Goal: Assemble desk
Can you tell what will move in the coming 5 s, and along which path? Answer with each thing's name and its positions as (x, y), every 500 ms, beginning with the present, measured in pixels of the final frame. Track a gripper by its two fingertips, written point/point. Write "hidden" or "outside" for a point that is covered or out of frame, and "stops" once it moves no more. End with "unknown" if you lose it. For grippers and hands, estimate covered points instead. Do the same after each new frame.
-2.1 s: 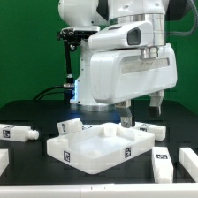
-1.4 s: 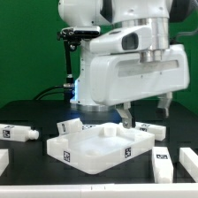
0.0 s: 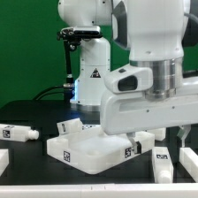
white desk leg: (162, 166) (162, 166) (155, 166) (153, 145) (160, 136) (175, 119) (176, 121) (186, 126) (191, 134) (188, 137) (187, 138)
gripper: (141, 152)/(175, 146) (137, 171)/(170, 166) (144, 170)/(164, 167) (145, 151)/(159, 148) (152, 141)/(166, 138) (167, 124)/(180, 122) (172, 123)/(184, 122) (183, 129)/(194, 128) (184, 139)/(196, 137) (176, 139)/outside (156, 119)/(183, 115)

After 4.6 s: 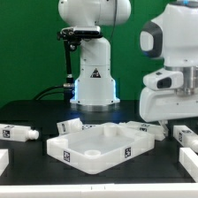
white desk top: (101, 146) (101, 146) (101, 146) (101, 146) (101, 146) (101, 146) (101, 146) (98, 148) (114, 155) (130, 164) (138, 169)
gripper: (173, 135)/(196, 132) (156, 120)/(184, 116) (122, 127)/(146, 119) (101, 133)/(126, 124) (66, 144)/(92, 134) (61, 149)/(86, 137) (49, 168)/(75, 156) (58, 164)/(67, 160) (59, 162)/(62, 161) (73, 167)/(76, 167) (76, 175)/(79, 175)

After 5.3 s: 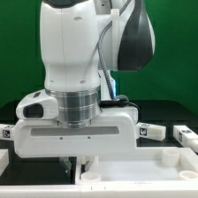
white desk leg: (187, 138) (187, 138) (187, 138) (187, 138) (187, 138) (187, 138) (187, 138) (187, 138) (187, 124) (153, 116) (142, 117)
gripper: (76, 175)/(79, 175) (73, 160)/(105, 158) (85, 141)/(117, 135) (116, 124)/(141, 117) (123, 123)/(149, 118) (149, 124)/(174, 119) (170, 132)/(195, 128) (177, 139)/(196, 136) (184, 129)/(195, 128) (154, 114)/(159, 110) (138, 121)/(139, 115)

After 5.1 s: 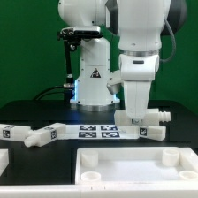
white desk leg: (142, 117) (116, 134) (103, 136) (91, 137) (89, 137) stops
gripper: (137, 121)/(138, 116) (122, 137)/(115, 132) (103, 139)/(93, 136) (95, 140)/(82, 137) (100, 134)/(83, 122) (100, 133)/(89, 120) (89, 130)/(98, 118) (80, 130)/(102, 121) (75, 131)/(103, 125) (76, 135)/(102, 137) (70, 125)/(96, 126)

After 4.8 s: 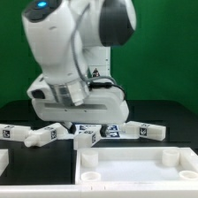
white desk leg: (88, 137) (88, 137) (88, 137) (89, 135) (96, 126) (103, 116) (120, 109) (142, 107) (157, 110) (175, 114) (194, 126)
gripper: (75, 133)/(102, 135) (68, 125)/(94, 127) (73, 133)/(99, 135) (72, 137)/(96, 139) (76, 139)/(92, 140) (89, 121)/(100, 121) (94, 112)/(107, 111) (128, 90)/(144, 88) (149, 85)/(167, 83) (159, 88)/(177, 86) (184, 98)/outside

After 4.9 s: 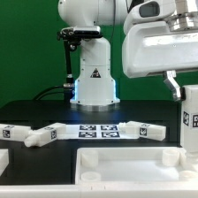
white desk leg: (194, 125) (196, 131) (196, 136) (193, 138) (189, 138) (196, 139) (196, 137) (195, 136) (193, 137) stops
gripper: (184, 98)/outside (190, 104)/outside (187, 111)/outside (185, 111)/outside (180, 111)/(196, 109) (185, 112)/outside (188, 110)/outside (184, 111)/outside stops

